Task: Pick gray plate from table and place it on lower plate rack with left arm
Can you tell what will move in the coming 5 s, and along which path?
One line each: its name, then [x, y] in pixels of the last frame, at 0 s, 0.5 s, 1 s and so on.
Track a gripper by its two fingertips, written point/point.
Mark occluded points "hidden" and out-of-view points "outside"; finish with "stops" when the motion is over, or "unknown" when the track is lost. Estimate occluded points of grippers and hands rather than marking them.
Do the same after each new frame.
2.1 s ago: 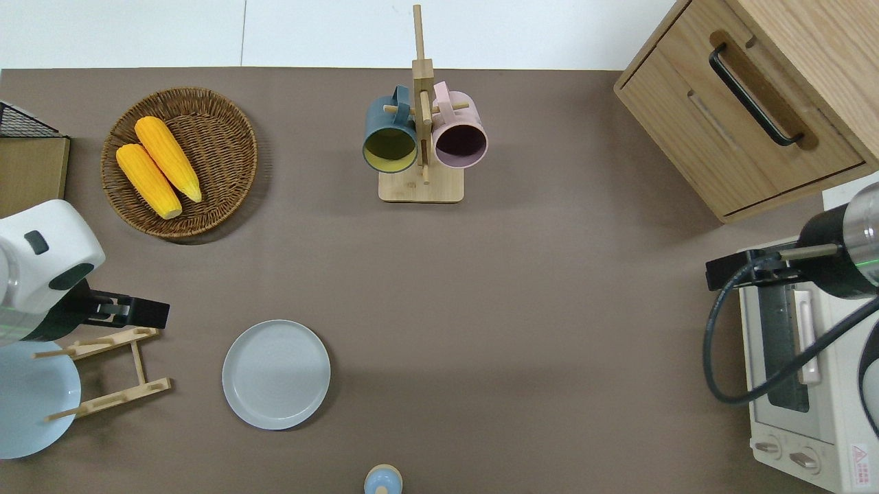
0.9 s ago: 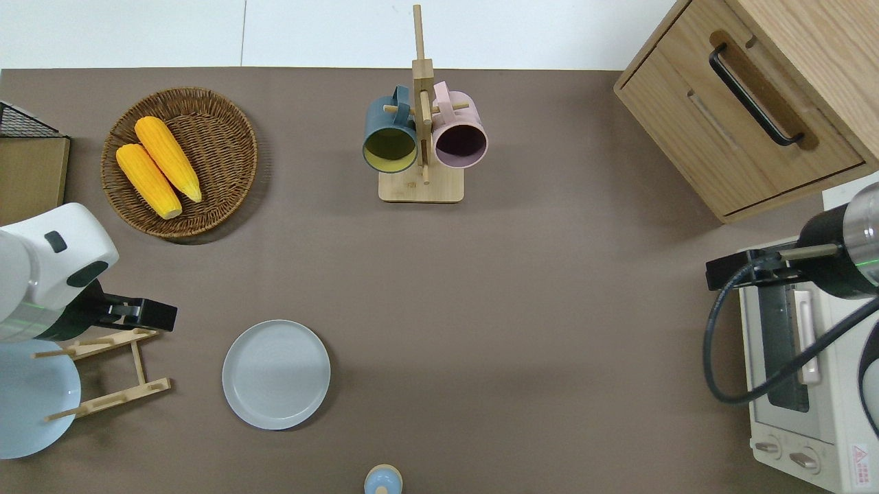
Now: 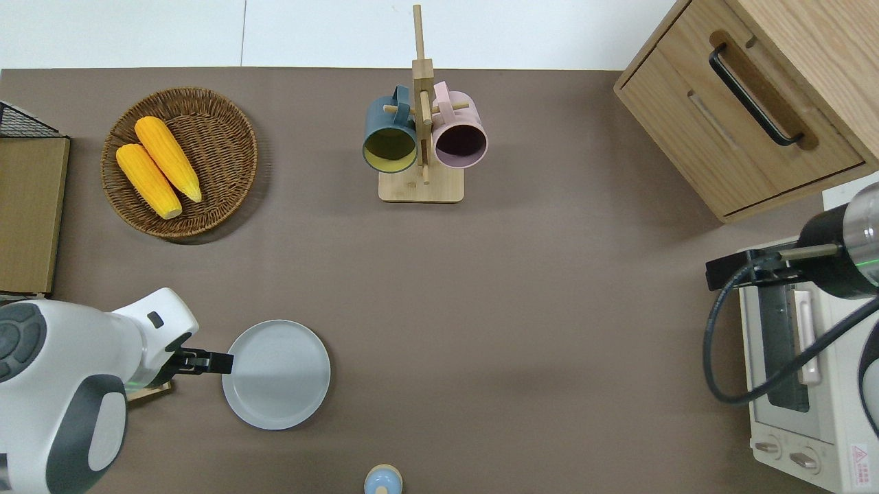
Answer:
gray plate: [276, 375] [276, 375] [276, 375] [276, 377] [276, 379] [276, 382] [270, 384] [256, 384] [196, 382] [130, 395] hidden
left gripper: [232, 364]/[231, 365] [245, 376]/[243, 376] [253, 383]/[251, 383] [253, 383]/[252, 383] [254, 383]/[252, 383] [254, 383]/[252, 383] [246, 384]/[245, 384] [230, 384]/[229, 384] [165, 380]/[164, 381] [104, 390]/[102, 391] [72, 399]/[71, 400]

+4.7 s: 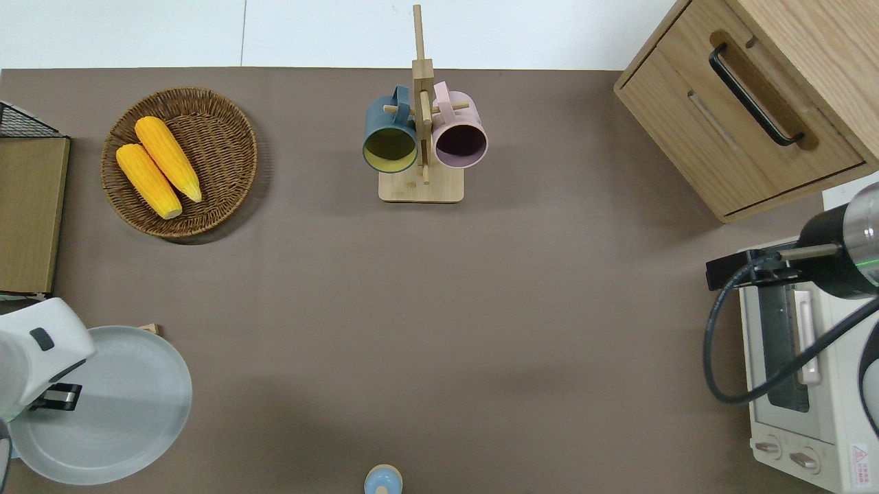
gray plate: [100, 405] hidden hidden hidden hidden [86, 408] [97, 400] [100, 393] [98, 372] stops
left gripper: [80, 398]/[78, 398] [65, 400]/[64, 401] [51, 401]/[50, 404] [45, 400]/[45, 404] [56, 395]/[55, 399] [68, 390]/[65, 394] [90, 378]/[86, 383] [98, 370]/[91, 376] [96, 351]/[87, 358] [79, 330]/[72, 337] [62, 293]/[58, 298]

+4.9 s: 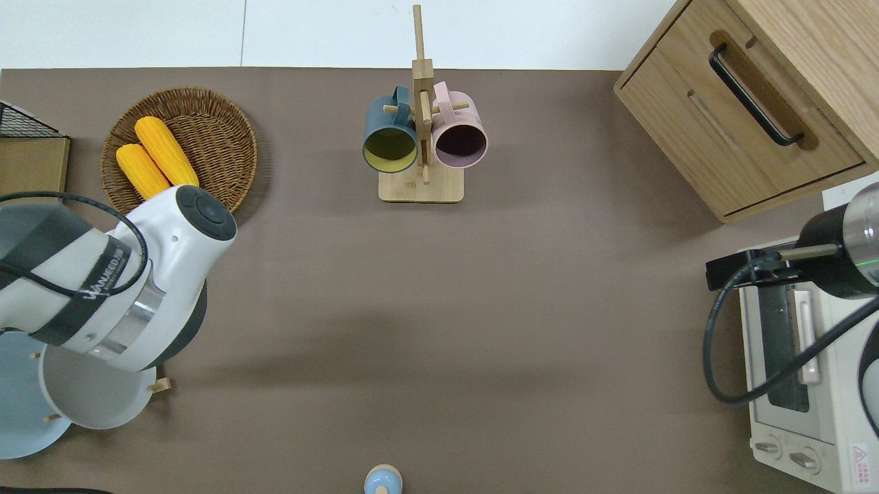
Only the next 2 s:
left gripper: [58, 299]/[54, 305] [74, 275]/[72, 279] [97, 274]/[95, 278] [120, 276]/[118, 279] [143, 277]/[141, 280]

